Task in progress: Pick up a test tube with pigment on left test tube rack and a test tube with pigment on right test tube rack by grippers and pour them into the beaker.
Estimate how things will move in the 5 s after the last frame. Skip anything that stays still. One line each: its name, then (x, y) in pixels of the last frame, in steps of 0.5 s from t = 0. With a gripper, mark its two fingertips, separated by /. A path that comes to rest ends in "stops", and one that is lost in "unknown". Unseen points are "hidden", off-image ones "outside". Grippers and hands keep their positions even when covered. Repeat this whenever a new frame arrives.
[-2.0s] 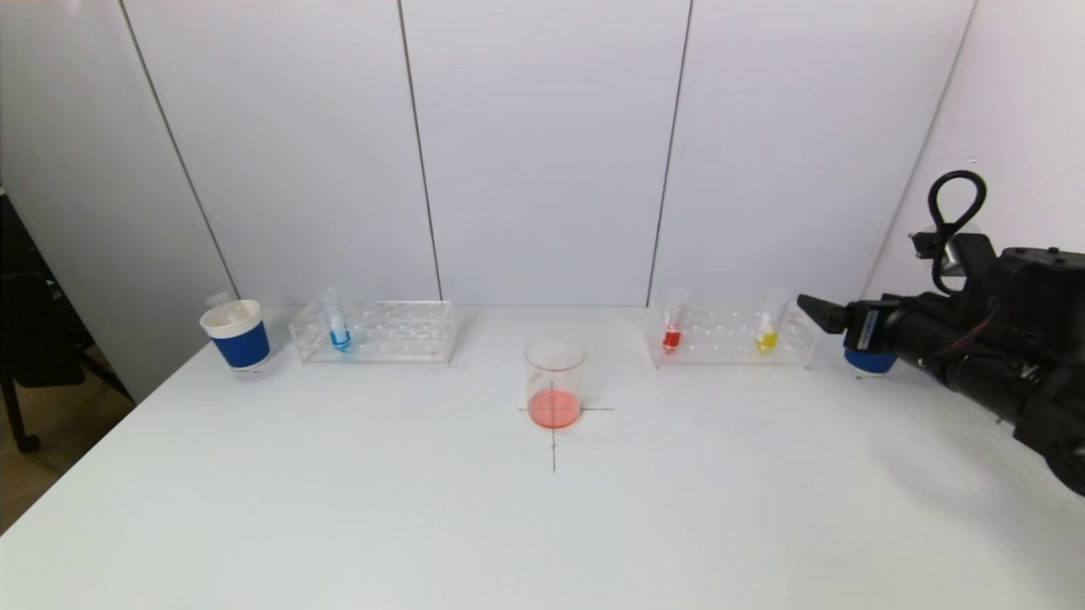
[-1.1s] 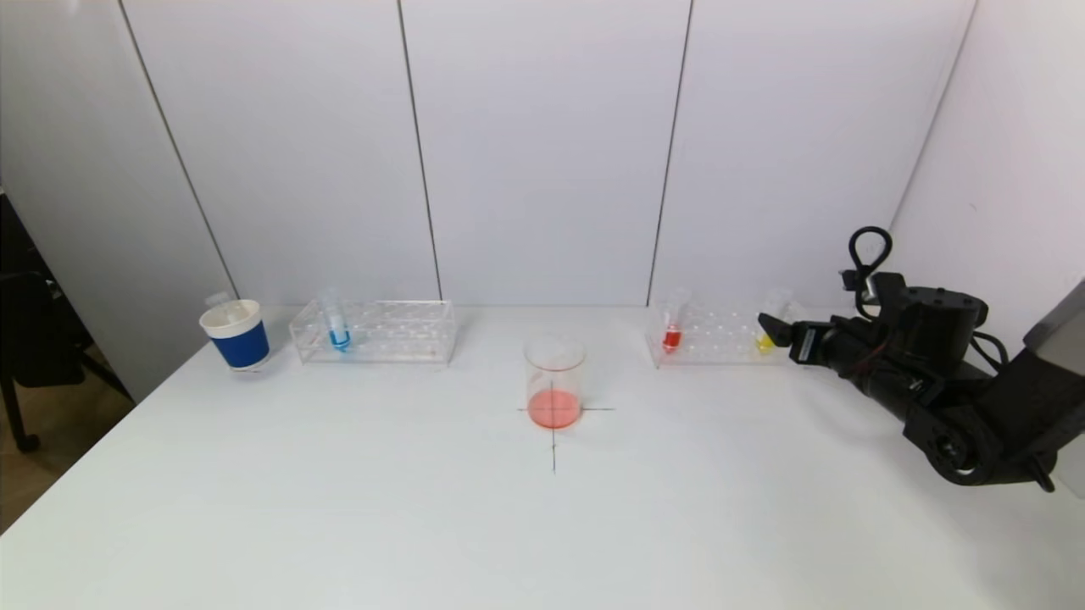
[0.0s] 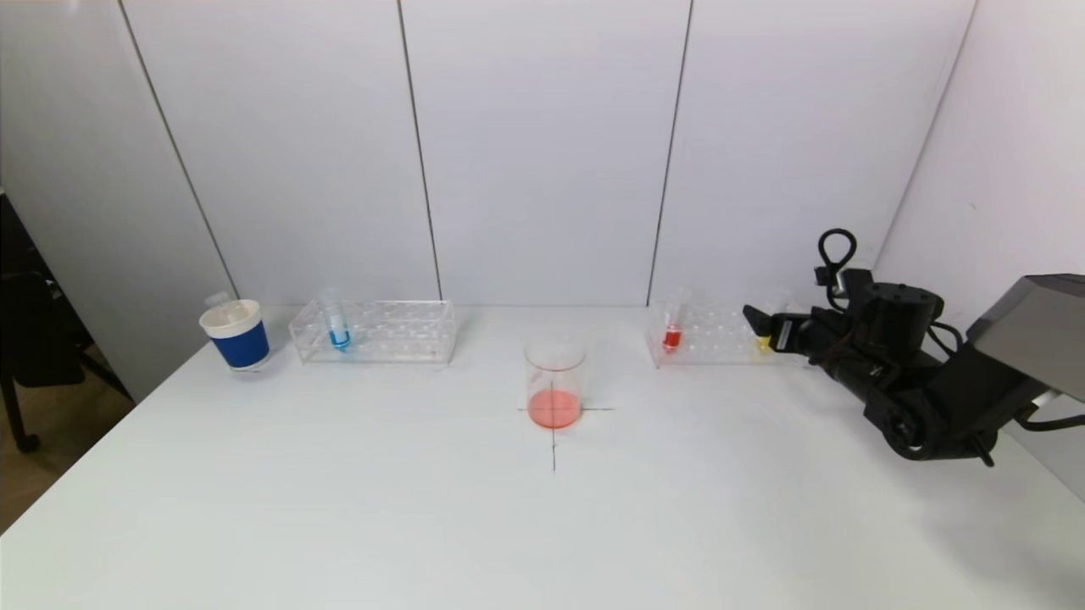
test tube with yellow pigment: (773, 322) (773, 322) (773, 322) (773, 322) (773, 322) (773, 322) (773, 322) (774, 319) (785, 288) (794, 228) (756, 183)
robot's right gripper: (755, 302)/(819, 307) (749, 296)/(812, 300) (746, 291)/(807, 295) (743, 292)/(804, 295) (743, 292)/(804, 296) (752, 293)/(795, 296) (765, 294)/(782, 295) (767, 293)/(784, 293) (776, 266)/(793, 267) (797, 188)/(816, 188) (792, 102)/(813, 101)

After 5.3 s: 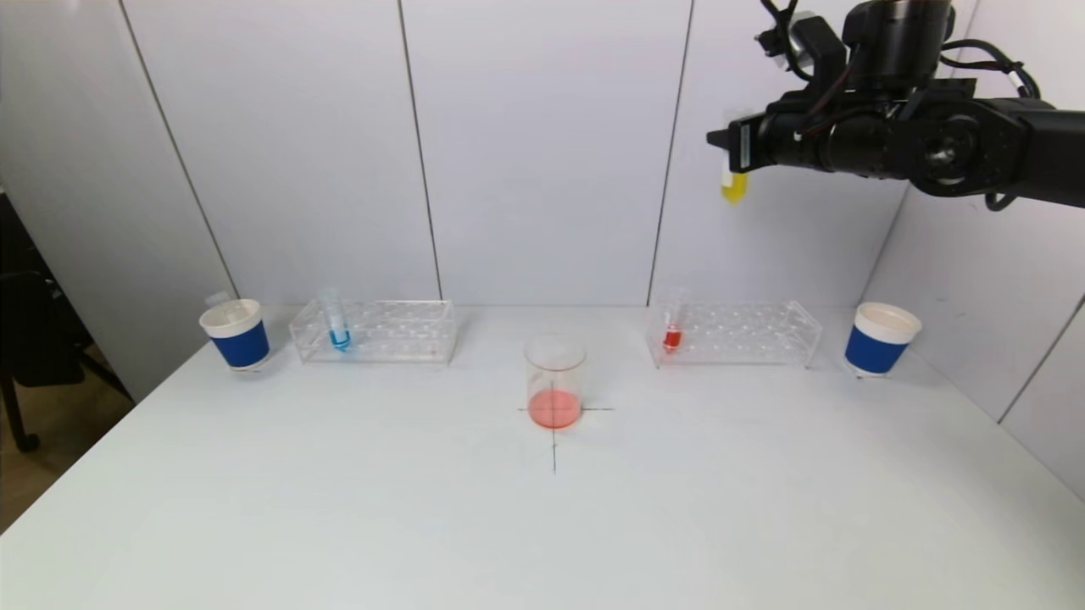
test tube with yellow pigment: (736, 159) (656, 199) (605, 240) (581, 271) (577, 291) (572, 301) (571, 299) (572, 294) (573, 290) stops
robot's right gripper: (722, 122)/(742, 118) (634, 173)/(646, 162) (582, 231)/(589, 215) (564, 270)/(568, 252) (560, 287)/(563, 268) (553, 298)/(555, 279) (552, 297)/(554, 277) (554, 293)/(554, 275) stops

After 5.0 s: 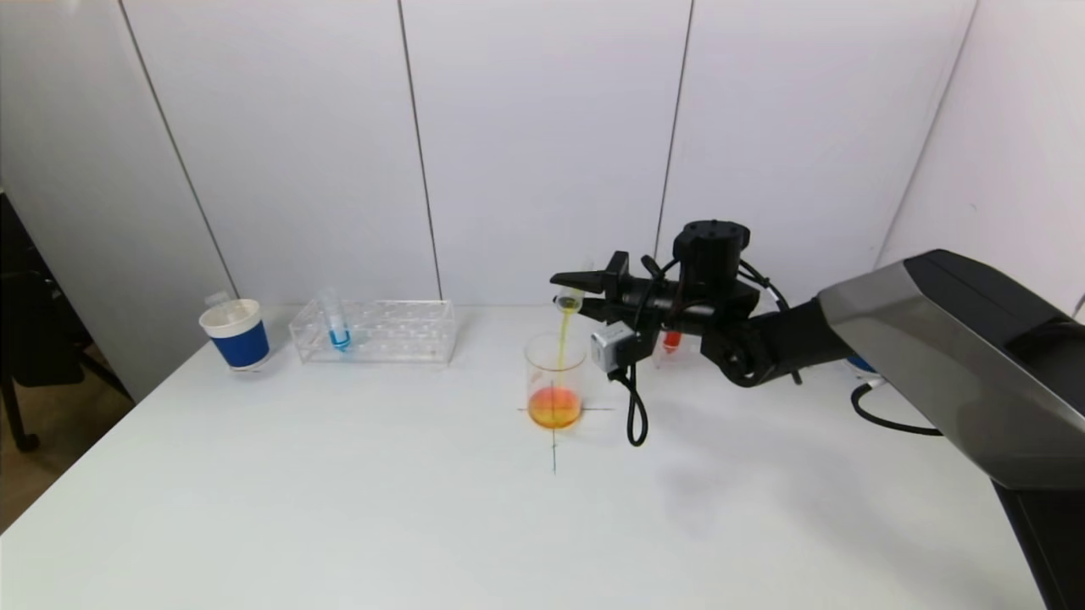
test tube with yellow pigment: (575, 285) (576, 274) (576, 274) (590, 265) (617, 240) (650, 208) (728, 178) (795, 189) (845, 203) (895, 218) (896, 256)
robot's right gripper: (557, 288)/(555, 272) (557, 276)/(555, 260) (557, 275)/(555, 260) (567, 268)/(566, 252) (596, 227)/(603, 209) (634, 193)/(647, 179) (711, 152)/(728, 144) (786, 160)/(805, 157) (835, 173)/(856, 173) (892, 187)/(914, 189) (898, 227)/(919, 229)

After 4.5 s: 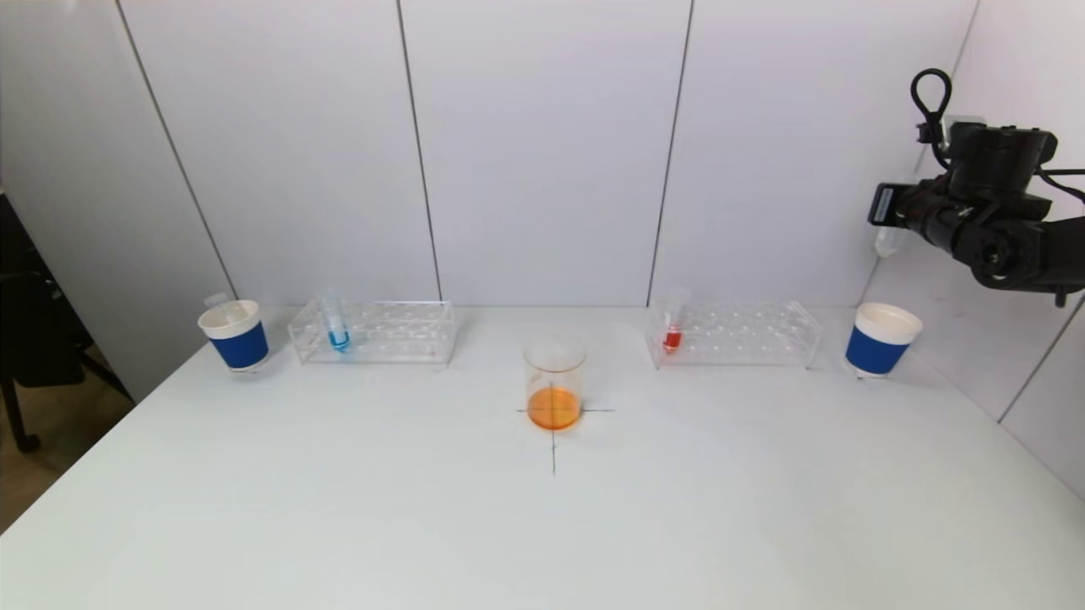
test tube with yellow pigment: (895, 215) (896, 253) (892, 287) (884, 311) (879, 324) (882, 325) (880, 326) (872, 327) stops
robot's right gripper: (889, 185)/(911, 187) (899, 225)/(920, 227) (889, 253)/(909, 255) (882, 278)/(903, 281) (883, 293)/(903, 297) (884, 296)/(905, 299) (873, 292)/(920, 299) (862, 287)/(938, 299) (858, 292)/(941, 302) (906, 338)/(1019, 347) (1028, 378)/outside

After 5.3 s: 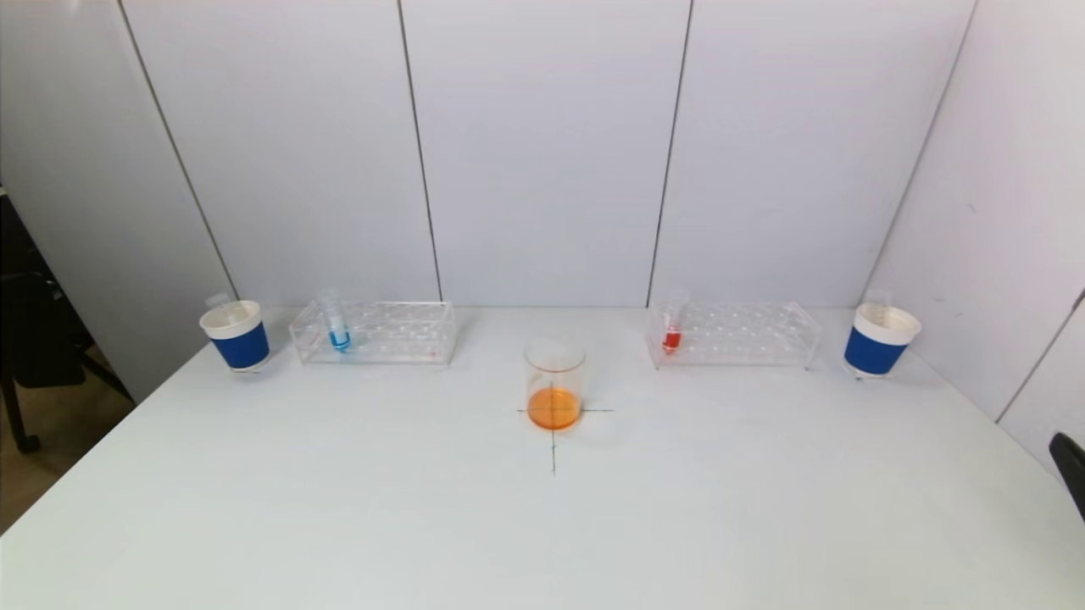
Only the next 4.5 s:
robot's right gripper: (1077, 429)/outside outside outside outside outside stops

